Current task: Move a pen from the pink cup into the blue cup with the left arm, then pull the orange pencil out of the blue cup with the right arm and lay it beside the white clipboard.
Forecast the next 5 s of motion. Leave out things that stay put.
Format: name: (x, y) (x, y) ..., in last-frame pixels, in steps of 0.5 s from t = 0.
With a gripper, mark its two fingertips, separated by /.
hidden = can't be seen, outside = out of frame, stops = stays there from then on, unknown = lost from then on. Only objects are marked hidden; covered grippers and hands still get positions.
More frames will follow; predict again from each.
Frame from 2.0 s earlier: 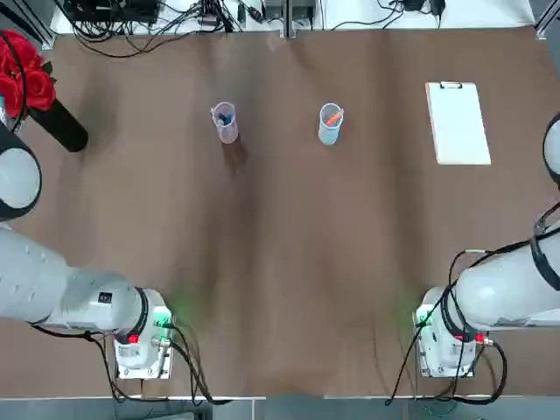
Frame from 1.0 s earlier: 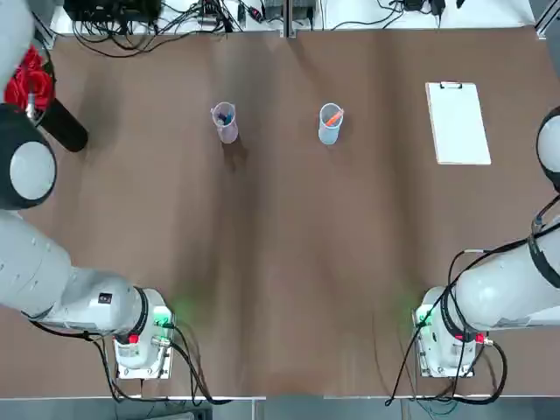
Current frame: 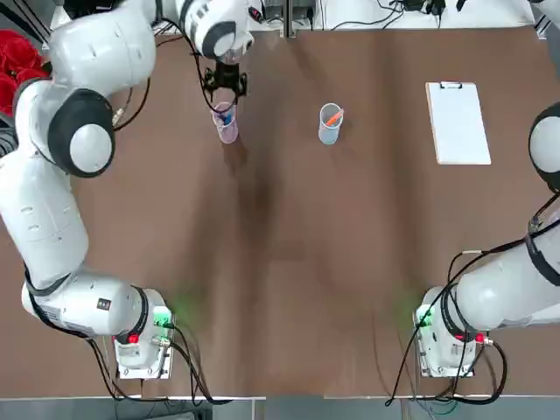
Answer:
blue pen: (228, 120) (228, 120) (228, 120) (228, 120) (228, 119) (229, 116) (229, 106) (242, 96) (274, 88) (312, 102) (326, 102)
left gripper: (212, 102)/(236, 104) (218, 106)/(238, 107) (223, 107)/(238, 108) (226, 107)/(237, 108) (228, 106)/(236, 107) (229, 104)/(235, 105) (229, 92)/(235, 92) (240, 79)/(247, 80) (271, 71)/(277, 71) (309, 89)/(315, 88) (322, 90)/(328, 88)
right gripper: (429, 10)/(458, 11) (432, 9)/(462, 11) (435, 8)/(465, 10) (437, 7)/(468, 8) (438, 6)/(470, 6) stops

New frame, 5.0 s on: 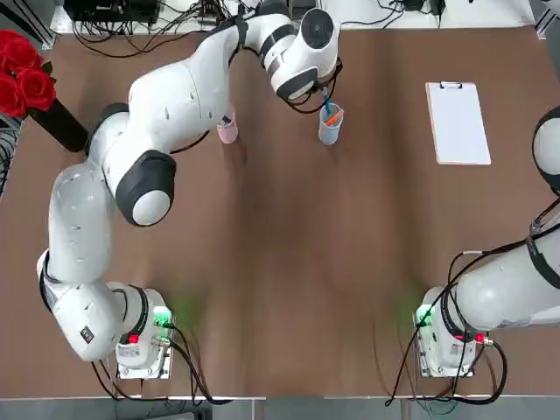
blue pen: (326, 102) (324, 117) (330, 122) stops
left gripper: (322, 90)/(328, 88) (317, 102)/(326, 100) (307, 82)/(324, 79) (266, 64)/(291, 55) outside outside outside outside outside outside outside
right gripper: (438, 4)/(471, 3) (438, 4)/(471, 3) (438, 4)/(471, 4) (426, 9)/(455, 12) (396, 33)/(420, 41) (355, 69)/(376, 84) (342, 89)/(359, 105) (334, 99)/(348, 112) (333, 103)/(345, 115) (334, 106)/(345, 116) (335, 109)/(344, 118)

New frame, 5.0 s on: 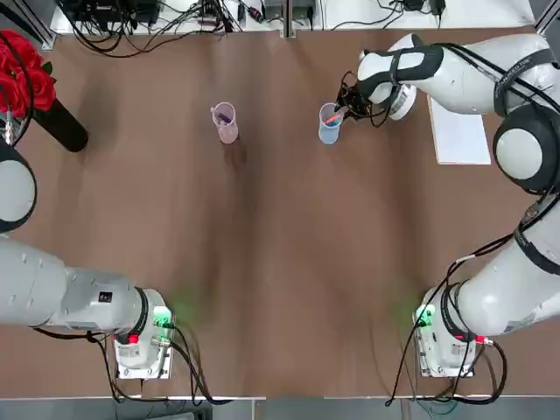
orange pencil: (333, 119) (333, 118) (335, 117) (334, 117) (334, 118) (333, 116) (331, 112) (339, 98) (354, 87) (383, 89) (412, 110)
right gripper: (335, 109)/(344, 118) (337, 111)/(344, 118) (338, 110)/(345, 117) (339, 110)/(345, 116) (339, 111)/(343, 116) (339, 109)/(342, 113) (338, 104)/(341, 108) (348, 88)/(352, 92) (365, 75)/(368, 78) (392, 72)/(396, 75) (419, 91)/(424, 93)

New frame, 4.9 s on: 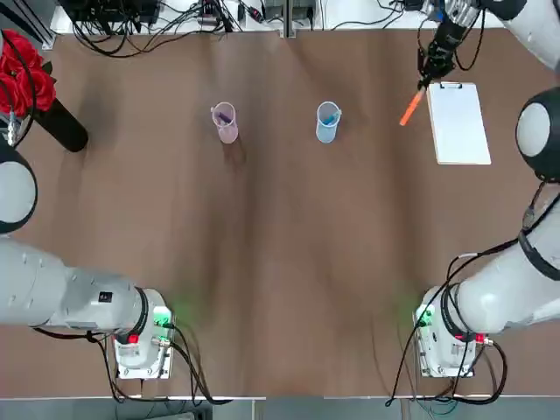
orange pencil: (412, 107) (414, 124) (411, 116) (412, 120) (412, 124) (417, 126) (422, 126) stops
right gripper: (419, 87)/(424, 90) (417, 105)/(423, 107) (414, 98)/(419, 100) (410, 96)/(415, 98) (406, 94)/(410, 97) (405, 90)/(410, 92) (410, 58)/(428, 59) outside outside outside (463, 7)/(497, 8)

